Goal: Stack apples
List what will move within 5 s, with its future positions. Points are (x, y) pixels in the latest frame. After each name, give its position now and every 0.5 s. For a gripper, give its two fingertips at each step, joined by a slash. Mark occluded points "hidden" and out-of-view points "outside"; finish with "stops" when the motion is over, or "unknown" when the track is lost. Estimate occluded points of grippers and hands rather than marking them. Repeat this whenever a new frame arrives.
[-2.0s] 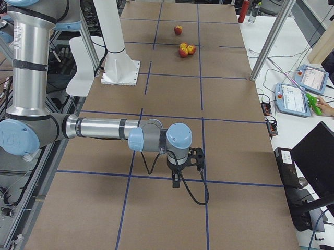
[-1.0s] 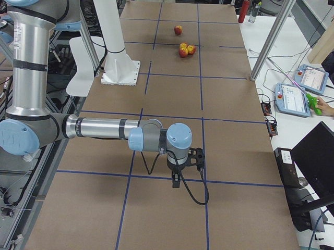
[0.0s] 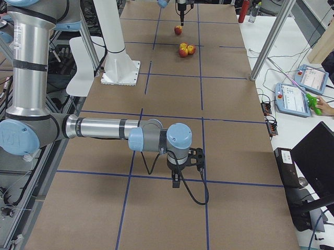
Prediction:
red-yellow apple: (178, 30) (178, 30) (178, 30) (178, 30) (178, 30) (178, 30) (178, 30) (181, 34) (183, 37) (185, 41) (186, 42)
right gripper: (182, 26)/(182, 22) (179, 29)/(179, 24) (178, 31)/(178, 26) (179, 32)/(179, 28) (180, 33)/(180, 29) (180, 33)/(180, 29) (181, 33)/(181, 29) (183, 37)/(183, 33) (186, 41)/(186, 37) (188, 44)/(188, 41) (189, 46)/(189, 42)

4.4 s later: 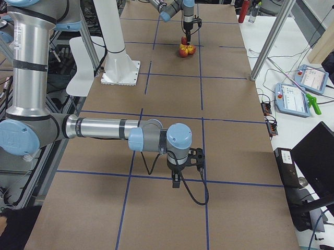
right gripper: (188, 44)/(188, 41) (189, 45)/(189, 42) (189, 46)/(189, 42) (189, 47)/(189, 43) (189, 48)/(189, 43) (189, 46)/(189, 40) (192, 32)/(191, 28) (193, 24)/(193, 20) outside outside outside

